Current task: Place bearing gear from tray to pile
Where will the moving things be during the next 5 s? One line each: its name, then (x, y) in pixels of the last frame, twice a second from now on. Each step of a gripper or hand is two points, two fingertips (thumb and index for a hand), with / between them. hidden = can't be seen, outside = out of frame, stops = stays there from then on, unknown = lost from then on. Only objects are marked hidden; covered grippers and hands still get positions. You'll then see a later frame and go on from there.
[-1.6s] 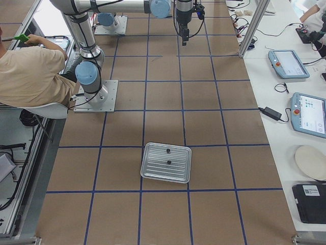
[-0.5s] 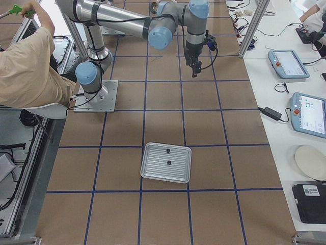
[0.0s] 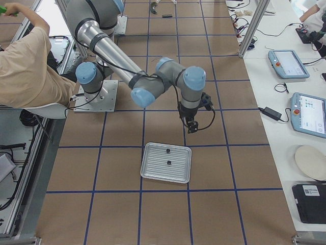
small black bearing gear: (169, 162) (169, 162) (169, 162) (169, 162) (169, 162) (169, 162) (170, 160) (171, 122) (171, 74) (170, 52) (168, 51)
hand on the left: (6, 8)/(4, 14) (13, 7)/(11, 12) (20, 6)/(18, 10) (26, 5)/(24, 9) (30, 4)/(27, 8) (33, 3)/(30, 6) (38, 3)/(35, 6) (27, 9)/(25, 13) (9, 17)/(8, 22) outside outside
robot's right gripper: (180, 124)/(187, 138) (172, 149)/(179, 164) (169, 156)/(175, 170) (166, 156)/(171, 169) (166, 158)/(170, 167) (166, 158)/(169, 165) (167, 157)/(169, 161) (178, 117)/(179, 121) (178, 69)/(178, 72) (166, 45)/(165, 47) (166, 44)/(164, 49)

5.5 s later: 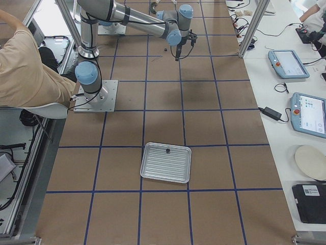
small black bearing gear: (166, 50) (166, 50) (166, 50) (166, 50) (166, 50) (166, 50) (168, 46) (171, 42) (172, 30) (173, 18) (174, 8)
small black bearing gear: (168, 151) (168, 151) (168, 151) (168, 151) (168, 151) (168, 151) (168, 151) (168, 151) (170, 144) (172, 137) (172, 122)
hand on the left: outside outside outside outside outside (15, 21)/(11, 25) (34, 32)/(35, 34) (57, 45)/(64, 45) outside outside outside
robot's left gripper: outside/(168, 1) (167, 8)/(168, 14) (165, 26)/(166, 33) (164, 37)/(165, 44) (165, 42)/(165, 49) (165, 46)/(164, 52) (165, 48)/(165, 50) (169, 41)/(169, 44) (175, 22)/(175, 24) (174, 10)/(174, 12) (170, 4)/(170, 6)
robot's right gripper: (177, 51)/(176, 60) (185, 78)/(189, 88) (175, 113)/(184, 125) (169, 139)/(181, 150) (167, 145)/(179, 155) (163, 146)/(176, 155) (162, 146)/(175, 154) (163, 146)/(174, 154) (165, 148)/(170, 152) (168, 146)/(171, 148) (173, 110)/(176, 113)

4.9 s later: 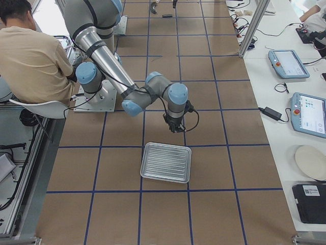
small black bearing gear: (173, 131) (169, 85) (165, 58) (164, 49) stops
robot's left gripper: (171, 5)/(171, 7) (166, 5)/(165, 7) (164, 9)/(164, 10) (165, 10)/(164, 12) (164, 10)/(164, 11) (163, 9)/(163, 11) (169, 4)/(169, 9) (176, 5)/(176, 11) (173, 20)/(173, 27) (167, 36)/(167, 43) (164, 42)/(164, 49)
robot's right gripper: (173, 118)/(176, 121) (168, 79)/(170, 82) (163, 54)/(164, 56) (163, 44)/(163, 46) (166, 44)/(165, 49) (179, 43)/(178, 52) (175, 34)/(175, 43) (172, 27)/(174, 37) (176, 29)/(177, 40) (176, 31)/(177, 41) (183, 31)/(185, 42)

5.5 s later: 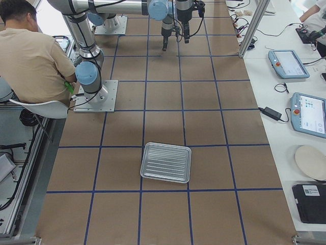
robot's left gripper: (163, 44)/(163, 51) (163, 47)/(163, 51) (166, 44)/(166, 46) (174, 28)/(174, 30) (175, 8)/(175, 9) (168, 3)/(168, 4) (164, 4)/(164, 5) (163, 5)/(163, 6) (163, 6)/(163, 7) (163, 7)/(163, 8) (165, 2)/(165, 5)

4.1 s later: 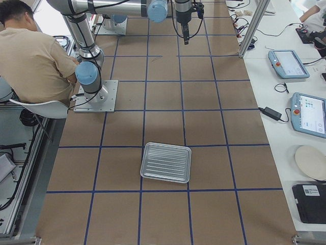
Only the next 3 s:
robot's left gripper: (163, 7)/(163, 8) (163, 6)/(163, 8) (166, 0)/(166, 4) outside outside outside/(168, 2) outside/(163, 4)

